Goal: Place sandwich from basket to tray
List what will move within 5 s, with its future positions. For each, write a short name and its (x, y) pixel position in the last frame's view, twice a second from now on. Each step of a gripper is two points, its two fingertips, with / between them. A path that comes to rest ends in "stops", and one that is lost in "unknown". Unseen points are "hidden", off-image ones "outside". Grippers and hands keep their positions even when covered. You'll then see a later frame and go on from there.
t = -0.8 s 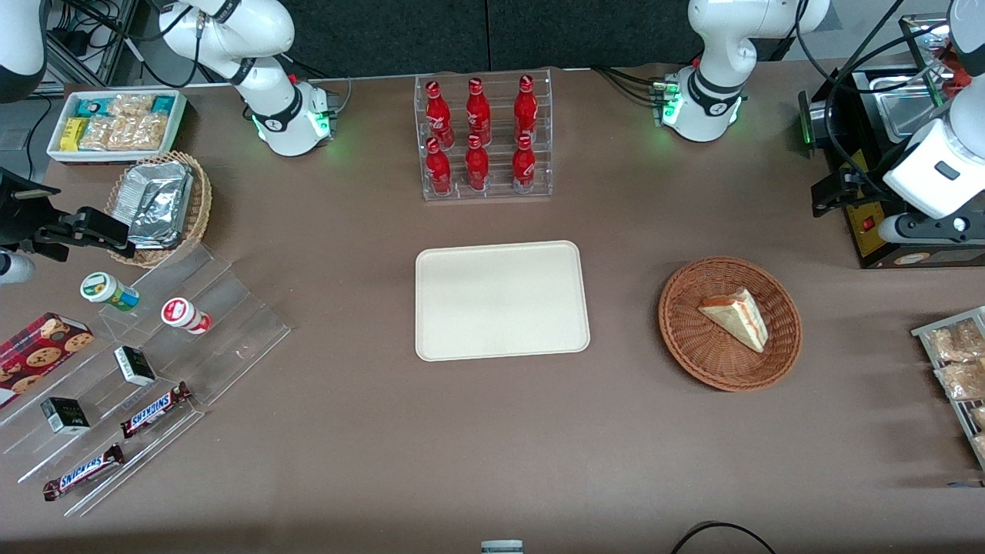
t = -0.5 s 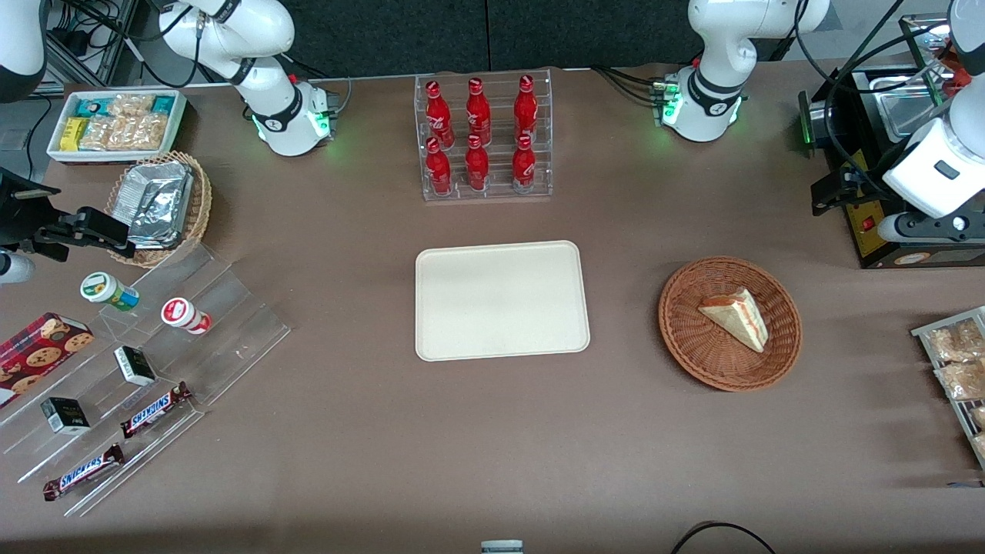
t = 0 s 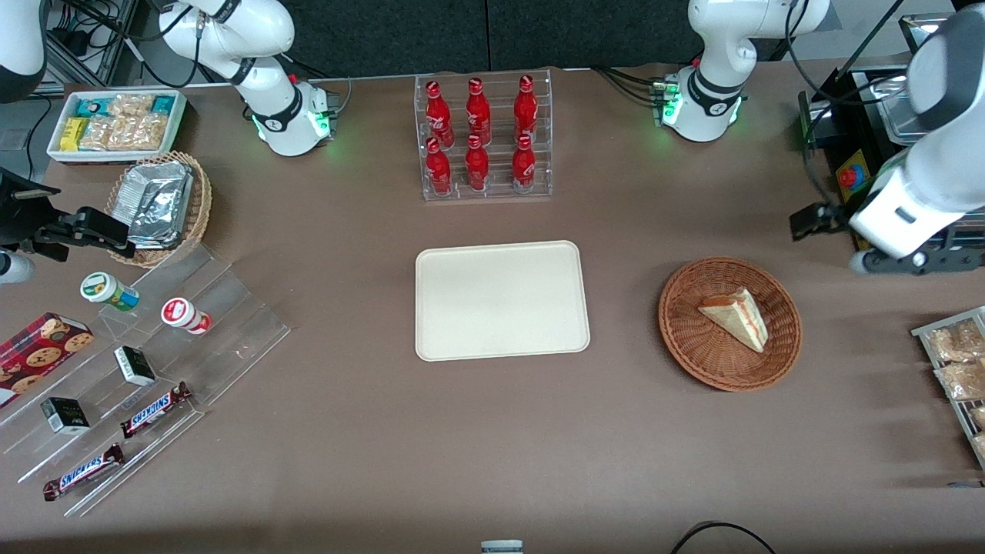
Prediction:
triangular sandwich: (737, 319) (737, 319) (737, 319) (737, 319) (737, 320) (739, 323) (750, 308) (714, 287) (630, 263) (553, 272) (507, 292)
gripper: (797, 235)/(857, 233) (764, 278)/(808, 260) (750, 300)/(780, 272) (731, 305)/(758, 278) (723, 313)/(748, 286) (729, 311)/(740, 298) (746, 300)/(751, 295) (724, 259)/(731, 254) (621, 227)/(629, 224) (540, 230)/(548, 229) (498, 261)/(505, 260)

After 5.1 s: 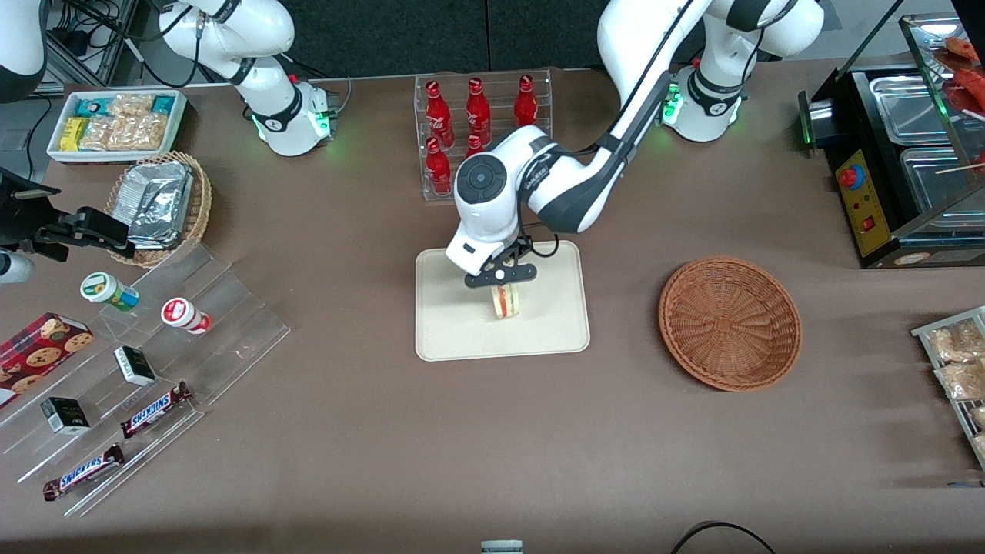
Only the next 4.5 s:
triangular sandwich: (503, 295) (500, 309) stops
gripper: (498, 264)/(505, 263) (495, 280)/(502, 279) (497, 286)/(503, 285) (491, 288)/(508, 286) (479, 283)/(520, 275) (511, 250)/(558, 234) (611, 224)/(666, 205) (736, 204)/(798, 193) (828, 173)/(894, 172) unknown

